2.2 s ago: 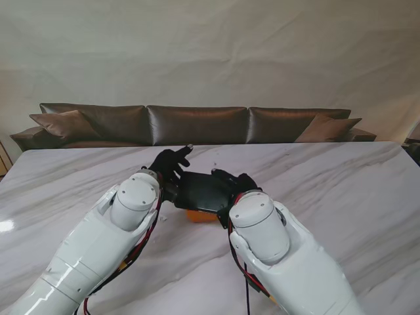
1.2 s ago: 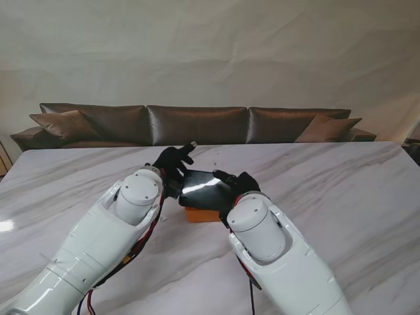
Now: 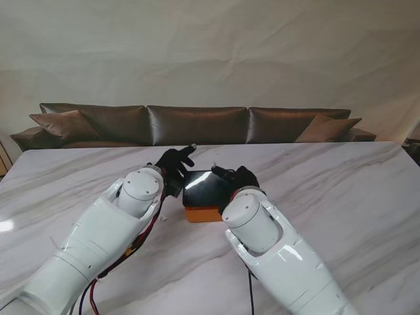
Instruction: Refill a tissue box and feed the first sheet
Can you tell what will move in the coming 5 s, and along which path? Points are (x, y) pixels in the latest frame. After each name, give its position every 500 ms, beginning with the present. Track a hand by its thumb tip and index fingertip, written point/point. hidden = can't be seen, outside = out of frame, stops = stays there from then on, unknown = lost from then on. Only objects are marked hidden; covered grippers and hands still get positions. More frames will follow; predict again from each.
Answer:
left black-gloved robot hand: (194, 146)/(193, 165) (195, 148)/(194, 167) (195, 150)/(194, 169) (195, 153)/(194, 173) (195, 158)/(193, 177) (192, 161)/(190, 180) (187, 165)/(183, 182) (182, 169)/(176, 185) (183, 169)/(178, 181) (186, 167)/(182, 176) (193, 167)/(191, 175)
right black-gloved robot hand: (213, 169)/(229, 175) (213, 169)/(228, 175) (212, 167)/(226, 173) (211, 168)/(225, 173) (212, 170)/(226, 175) (213, 171)/(228, 178) (217, 176)/(231, 183) (222, 181)/(234, 189) (223, 189)/(235, 200) (223, 199)/(235, 214) (209, 205)/(220, 223)

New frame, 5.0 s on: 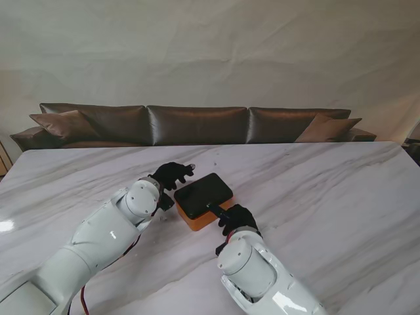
left black-gloved robot hand: (193, 167)/(191, 175) (199, 164)/(199, 173) (204, 168)/(202, 178) (205, 171)/(203, 181) (197, 172)/(194, 182) (189, 172)/(184, 183) (185, 182)/(178, 195) (186, 190)/(177, 205) stops
right black-gloved robot hand: (209, 205)/(220, 223) (192, 213)/(205, 230) (189, 213)/(200, 230) (187, 210)/(198, 228) (198, 207)/(210, 224) (209, 205)/(223, 220) (218, 192)/(233, 205) (223, 183)/(235, 193) (225, 185)/(233, 194) (226, 190)/(231, 193) (225, 194)/(231, 190)

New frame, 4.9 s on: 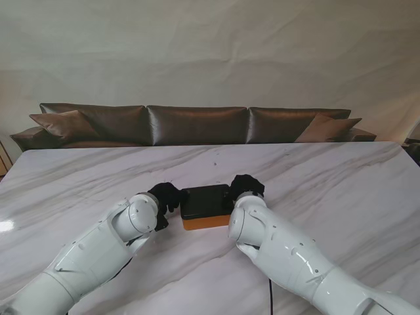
black rectangular lid: (207, 201) (207, 202) (207, 201) (207, 201) (207, 201) (207, 201) (207, 201) (207, 200) (208, 202) (207, 205) (204, 213)
orange tissue box: (207, 209) (207, 209) (207, 209) (207, 208) (207, 208) (207, 208) (207, 208) (206, 208) (207, 211) (205, 216) (202, 224)
left black-gloved robot hand: (188, 192)/(177, 207) (187, 194)/(176, 206) (185, 192)/(175, 204) (184, 191)/(174, 201) (184, 209)/(174, 203) (182, 221)/(170, 202) (189, 222)/(177, 202) (194, 220)/(181, 200) (195, 218)/(182, 201) (196, 210)/(180, 200) (191, 206)/(175, 206)
right black-gloved robot hand: (224, 194)/(231, 190) (225, 196)/(232, 191) (226, 196)/(236, 198) (226, 195)/(241, 204) (233, 214)/(249, 207) (229, 231)/(246, 214) (220, 236)/(238, 216) (213, 233)/(233, 214) (213, 229)/(233, 213) (213, 227)/(234, 213) (213, 221)/(232, 218)

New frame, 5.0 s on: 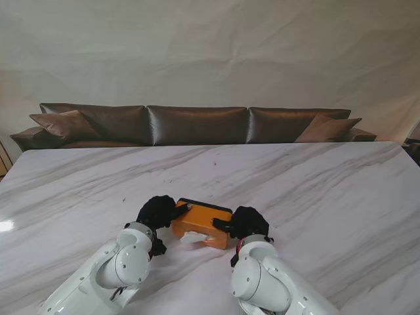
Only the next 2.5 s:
orange tissue box: (201, 224) (201, 221) (198, 207) stops
left black-gloved robot hand: (190, 206)/(175, 206) (180, 207)/(171, 215) (178, 211)/(171, 212) (177, 220)/(167, 199) (179, 244)/(172, 206) (183, 261)/(178, 217)
right black-gloved robot hand: (213, 221)/(232, 218) (217, 211)/(233, 212) (220, 224)/(235, 217) (220, 240)/(230, 211) (225, 254)/(222, 217) (235, 263)/(230, 224)

